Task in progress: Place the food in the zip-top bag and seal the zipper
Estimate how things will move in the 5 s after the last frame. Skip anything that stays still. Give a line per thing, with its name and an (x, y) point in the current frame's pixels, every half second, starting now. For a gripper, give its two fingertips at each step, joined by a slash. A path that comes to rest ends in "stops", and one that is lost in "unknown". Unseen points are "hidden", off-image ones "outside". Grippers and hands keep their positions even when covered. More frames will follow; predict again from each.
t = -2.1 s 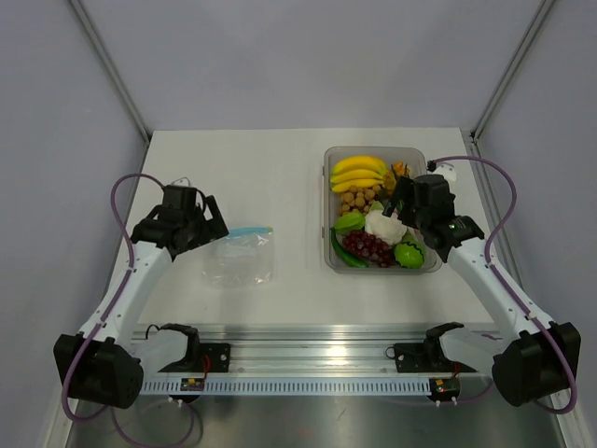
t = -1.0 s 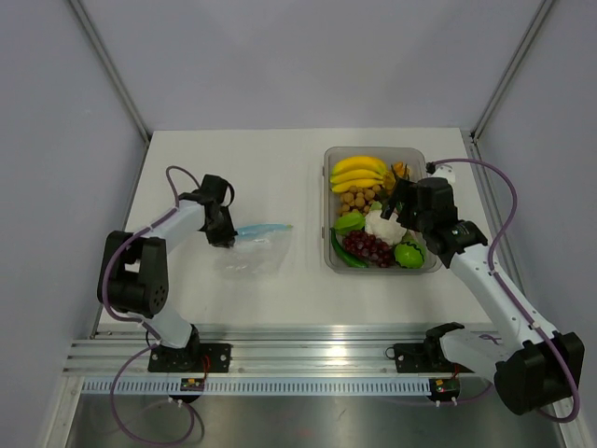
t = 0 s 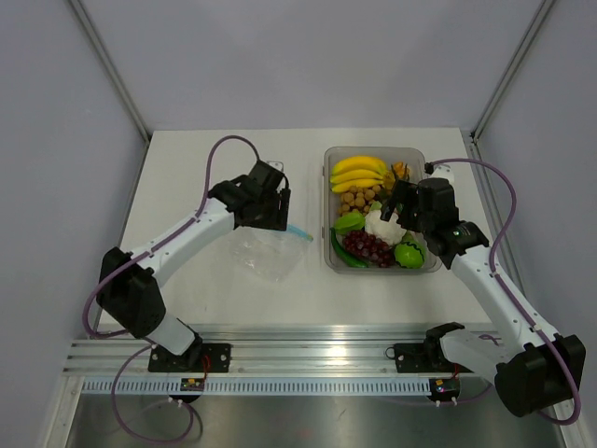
clear zip-top bag: (271, 249) (267, 249) (262, 248) (261, 248) (260, 249) (258, 250) (252, 254) (272, 234) (284, 230) (291, 226) (295, 222)
robot's left gripper: (259, 222)/(281, 225) (252, 264)/(272, 266) (239, 230)/(261, 230) (261, 229)/(285, 230) (259, 230)/(284, 231) (265, 234)/(279, 235) (268, 241)/(269, 241) (277, 215)/(277, 215) (289, 219)/(289, 219) (288, 217)/(288, 217) (281, 215)/(281, 215)
robot's right gripper: (383, 208)/(414, 216) (383, 209)/(413, 217) (383, 211)/(413, 219) (384, 212)/(414, 220) (384, 213)/(414, 221) (384, 214)/(414, 222) (384, 215)/(414, 223) (359, 210)/(388, 216) (306, 217)/(332, 219) (307, 229)/(307, 229) (317, 211)/(317, 211)

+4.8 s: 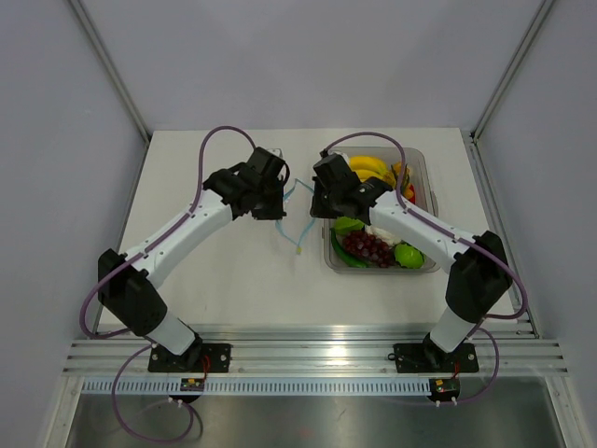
clear zip-top bag: (294, 222) (297, 222) (298, 222) (295, 224) (292, 226) (281, 228) (271, 230) (271, 230) (271, 230) (280, 228) (291, 225)
green starfruit: (350, 222) (350, 222) (350, 222) (350, 222) (350, 222) (350, 222) (350, 222) (350, 222) (348, 220) (351, 213) (355, 205)
robot's left gripper: (281, 216)/(281, 216) (279, 212)/(288, 212) (287, 210)/(294, 210) (285, 214)/(285, 214) (277, 219)/(277, 219) (275, 219)/(276, 219) (274, 219)/(274, 219) (274, 218)/(274, 218) (275, 219)/(275, 219) (279, 218)/(279, 218) (295, 214)/(295, 214)
robot's right gripper: (313, 212)/(313, 212) (320, 215)/(320, 215) (318, 218)/(318, 218) (315, 220)/(315, 220) (315, 222)/(316, 222) (307, 217)/(323, 216) (348, 207)/(373, 216) (342, 213)/(366, 224) (345, 214)/(361, 222) (354, 211)/(366, 216) (360, 198)/(372, 204)

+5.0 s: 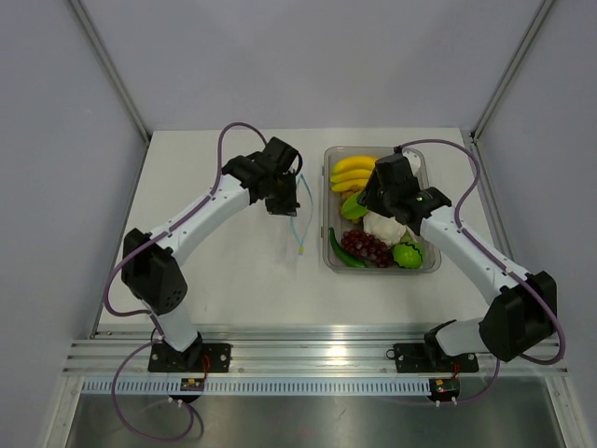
clear zip-top bag: (291, 225) (298, 226) (302, 227) (306, 228) (309, 229) stops
green starfruit: (355, 205) (335, 199) (323, 211) (315, 225) (306, 238) (304, 241) stops
robot's left gripper: (295, 214)/(295, 214) (304, 218)/(304, 218) (307, 216)/(307, 216) (312, 213)/(313, 213) (312, 214)/(313, 214) stops
robot's right gripper: (360, 198)/(372, 204) (337, 190)/(349, 194) (323, 200)/(336, 203) (319, 204)/(343, 208) (385, 225)/(415, 236) (399, 248)/(427, 261) (398, 246)/(420, 256) (408, 239)/(424, 247) (412, 224)/(423, 230) (397, 248)/(424, 261) (399, 247)/(420, 259)

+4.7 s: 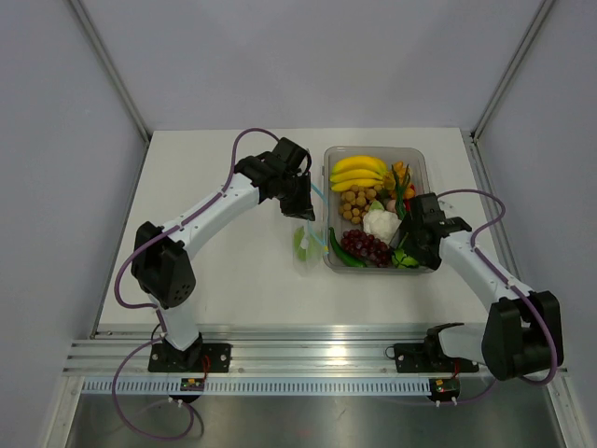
small green striped watermelon: (406, 255) (409, 235) (386, 211) (338, 196) (329, 207) (330, 218) (333, 222) (332, 216) stops
robot's right gripper: (396, 248)/(421, 262) (404, 242)/(425, 255) (385, 200)/(408, 210) (330, 194)/(352, 200) (322, 199)/(344, 205) (325, 214)/(346, 220) (325, 218)/(349, 224) (324, 215)/(351, 221) (324, 215)/(353, 222) (355, 216)/(374, 226) (348, 223)/(364, 234)

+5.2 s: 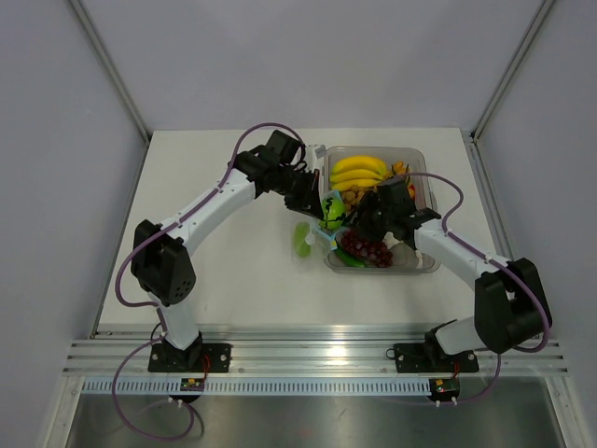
clear zip-top bag: (317, 229) (317, 229) (310, 226) stops
green starfruit: (302, 240) (303, 242) (299, 241) (295, 240) (293, 248) stops
small green striped watermelon: (331, 213) (327, 211) (318, 216) (308, 221) stops
green onion: (407, 216) (407, 216) (407, 216) (407, 216) (407, 216) (407, 216) (408, 216) (412, 194) (384, 209) (356, 236) (354, 237)
robot's left gripper: (323, 216)/(323, 216) (321, 216)/(321, 216) (286, 200)/(286, 200) (280, 209)/(280, 209) (298, 216)/(299, 216) stops
robot's right gripper: (343, 223)/(357, 233) (341, 220)/(341, 220) (322, 210)/(322, 210) (333, 216)/(333, 216) (336, 209)/(357, 215) (396, 199)/(415, 208) (397, 204)/(408, 208) (415, 178)/(415, 178) (376, 198)/(376, 198) (369, 192)/(382, 195) (397, 208)/(417, 216)

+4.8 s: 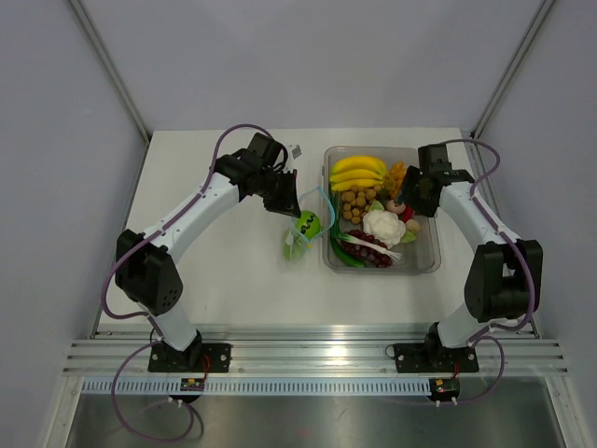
beige garlic bulb: (413, 226) (413, 226) (413, 226) hidden hidden (401, 221) (364, 214) (327, 207) (312, 224) (298, 243) (298, 245)
robot's right gripper: (397, 204)/(415, 212) (403, 203)/(420, 211) (404, 212)/(420, 222) (409, 215)/(422, 227) (413, 224)/(423, 234) (424, 207)/(431, 214) (403, 196)/(410, 202) (332, 207)/(340, 209) (307, 218)/(329, 219) (384, 187)/(399, 194) (400, 208)/(420, 220)

